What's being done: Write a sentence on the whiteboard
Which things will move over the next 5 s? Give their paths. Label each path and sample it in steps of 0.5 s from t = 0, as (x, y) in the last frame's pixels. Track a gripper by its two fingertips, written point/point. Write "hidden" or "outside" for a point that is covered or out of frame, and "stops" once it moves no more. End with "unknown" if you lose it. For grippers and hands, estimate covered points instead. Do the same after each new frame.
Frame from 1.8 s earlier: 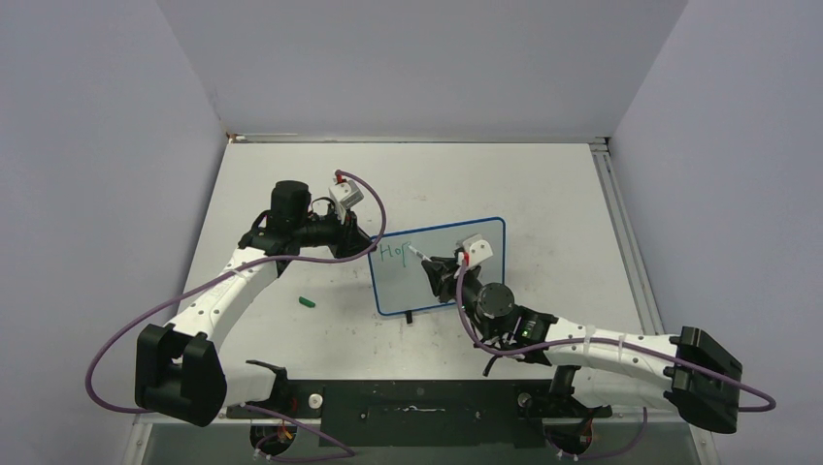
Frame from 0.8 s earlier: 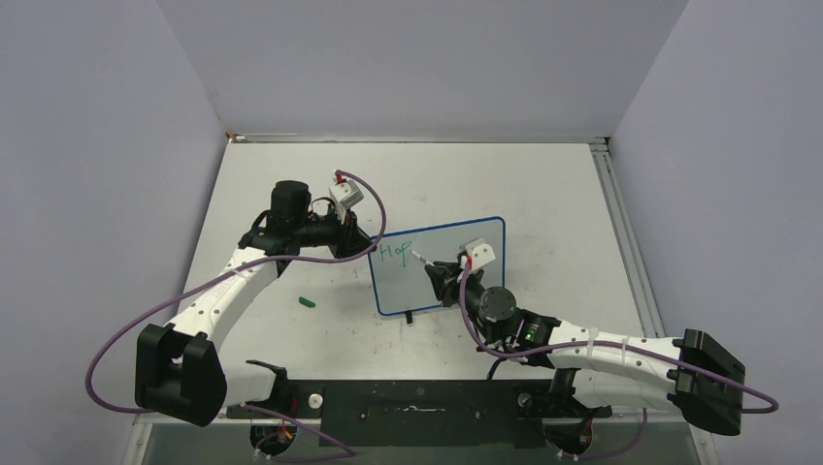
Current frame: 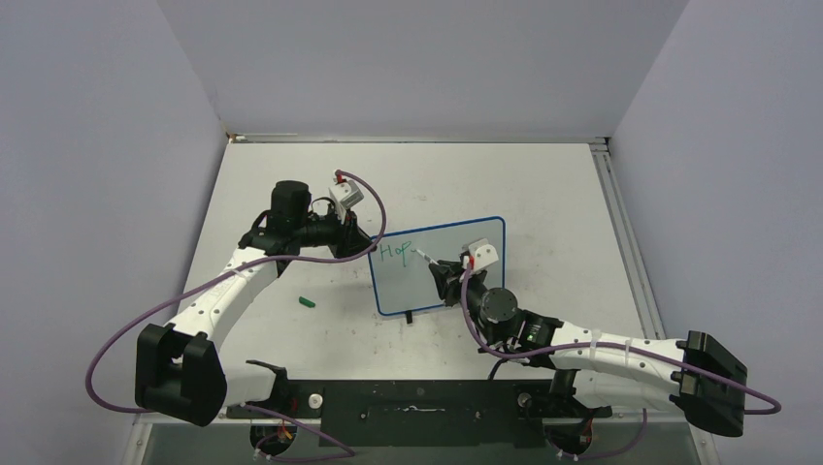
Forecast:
white marker pen: (431, 263) (427, 261) (426, 263) (426, 265) (432, 265) (446, 261) (454, 255) (453, 251) (449, 258) (446, 267) (443, 268)
robot's right gripper: (433, 263)/(438, 261) (429, 261)/(435, 258) (428, 264)/(433, 262) (428, 265)/(433, 263) (432, 266)/(437, 264) (447, 261)/(452, 259) (454, 255)/(459, 253) (452, 251)/(458, 249) (448, 255)/(454, 253) (446, 271)/(451, 269) (443, 269)/(448, 267)

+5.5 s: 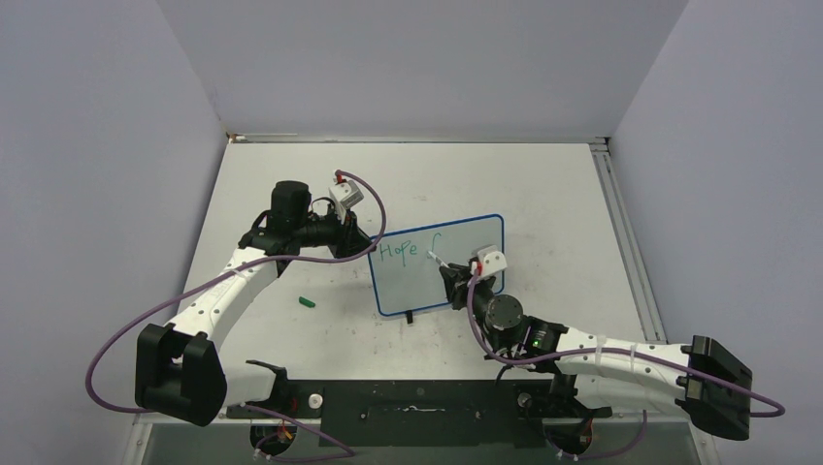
white marker pen: (442, 266) (450, 262) (451, 262) (453, 265) (455, 263) (455, 261) (453, 259) (456, 258) (459, 258) (459, 262) (459, 264)
robot's right gripper: (443, 266)/(449, 264) (452, 262)/(457, 260) (452, 262)/(457, 261) (453, 265)/(458, 264) (456, 265)/(462, 263) (455, 260)/(461, 258) (454, 260)/(460, 258) (456, 259)/(461, 257) (460, 259)/(466, 257) (459, 264)/(465, 263) (459, 266)/(465, 264)

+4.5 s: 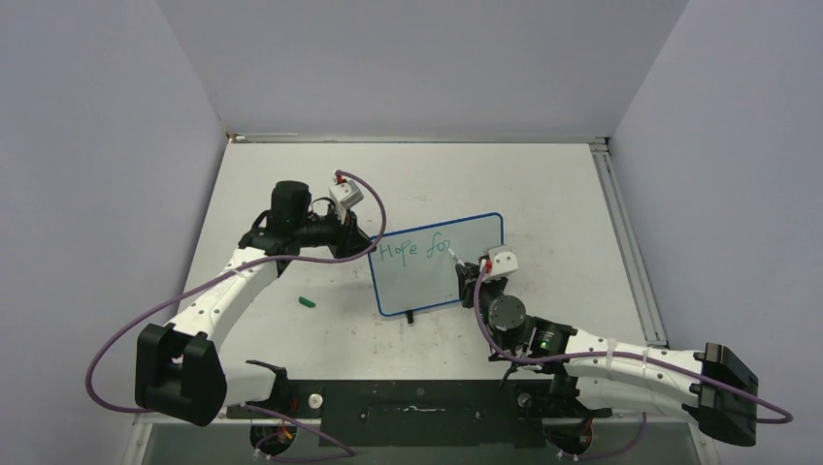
white marker pen: (459, 262) (459, 265) (461, 260) (464, 258) (470, 256) (482, 249) (478, 247) (475, 253) stops
robot's right gripper: (459, 264)/(465, 263) (459, 266)/(465, 264) (460, 261)/(466, 259) (463, 260)/(469, 258) (467, 258)/(473, 256) (487, 247)/(493, 246) (475, 246)/(480, 245) (473, 254)/(479, 253) (470, 265)/(475, 264) (472, 260)/(478, 259) (476, 261)/(481, 260)

